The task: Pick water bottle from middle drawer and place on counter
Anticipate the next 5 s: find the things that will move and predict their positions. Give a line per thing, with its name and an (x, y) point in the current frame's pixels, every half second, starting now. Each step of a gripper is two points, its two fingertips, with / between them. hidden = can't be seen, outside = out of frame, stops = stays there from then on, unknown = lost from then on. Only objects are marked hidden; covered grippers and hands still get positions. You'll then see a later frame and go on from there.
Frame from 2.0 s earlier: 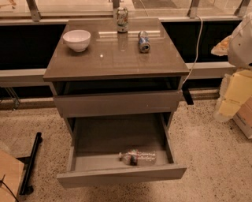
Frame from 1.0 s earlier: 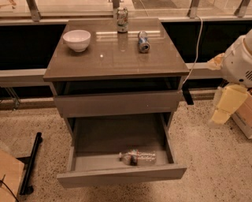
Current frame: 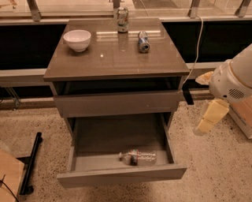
robot gripper with yellow fingers: (196, 133)/(196, 80) (179, 136)/(182, 89) (166, 140)/(169, 98) (159, 145)/(163, 108) (155, 148)/(160, 111) (147, 151)/(155, 117) (143, 153)/(152, 123) (137, 155)/(147, 125) (133, 157)/(143, 130) (131, 159)/(141, 135) (130, 161)/(140, 138)

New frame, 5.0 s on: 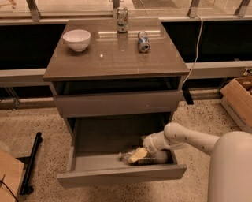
clear plastic water bottle: (138, 158) (139, 157) (141, 155) (144, 149) (149, 140) (165, 121) (180, 98) (185, 74) (185, 70) (173, 53) (156, 39)
robot gripper with yellow fingers: (130, 161)/(140, 138) (130, 159)/(138, 143) (131, 157)/(136, 147) (133, 149)/(139, 140) (138, 140)/(143, 129) (153, 125)/(157, 109) (167, 104)/(171, 85) (171, 80)/(174, 60) (171, 75)/(174, 55) (159, 59)/(163, 39) (143, 47)/(146, 26)

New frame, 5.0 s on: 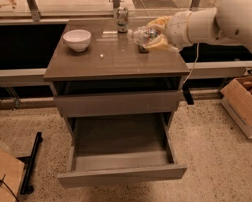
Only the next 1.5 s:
clear plastic water bottle: (156, 39) (143, 39) (137, 44) (135, 49)
robot gripper with yellow fingers: (143, 47)/(146, 26) (132, 46)/(134, 27) (127, 49)/(129, 32) (125, 56)/(127, 36)

